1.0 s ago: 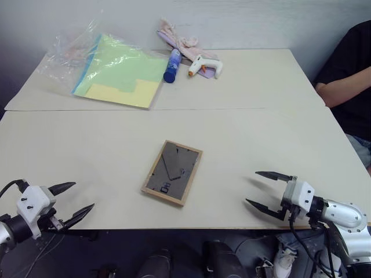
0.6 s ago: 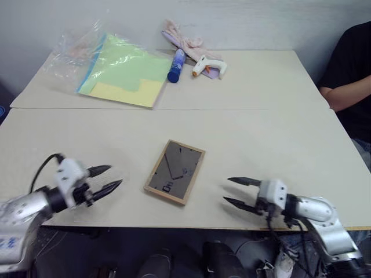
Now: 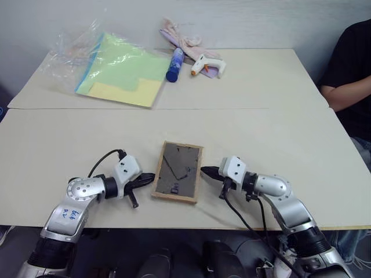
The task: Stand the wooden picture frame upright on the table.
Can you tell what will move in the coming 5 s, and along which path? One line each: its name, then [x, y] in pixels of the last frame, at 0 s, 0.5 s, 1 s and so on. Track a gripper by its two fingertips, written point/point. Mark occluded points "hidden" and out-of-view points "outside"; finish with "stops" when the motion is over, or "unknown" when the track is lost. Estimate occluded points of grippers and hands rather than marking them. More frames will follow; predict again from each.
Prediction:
wooden picture frame: [178, 171] [180, 172] [184, 171] [183, 167] [184, 163] [186, 158] [186, 154] [181, 161] [187, 156] [197, 139] [210, 134]
left gripper: [155, 175]/[155, 177] [138, 183]/[144, 189] [164, 185]/[168, 184] [175, 183]/[179, 180] [175, 180]/[178, 176] [175, 176]/[178, 172] [175, 171]/[178, 168] [167, 172]/[170, 169] [164, 165]/[167, 161] [136, 145]/[140, 145] [133, 147]/[144, 170]
right gripper: [201, 168]/[201, 170] [213, 171]/[213, 173] [206, 179]/[206, 181] [205, 179]/[205, 181] [214, 166]/[212, 176] [206, 151]/[202, 173] [194, 147]/[189, 177] [214, 137]/[212, 166] [198, 141]/[197, 157] [205, 136]/[203, 146] [210, 148]/[206, 152]

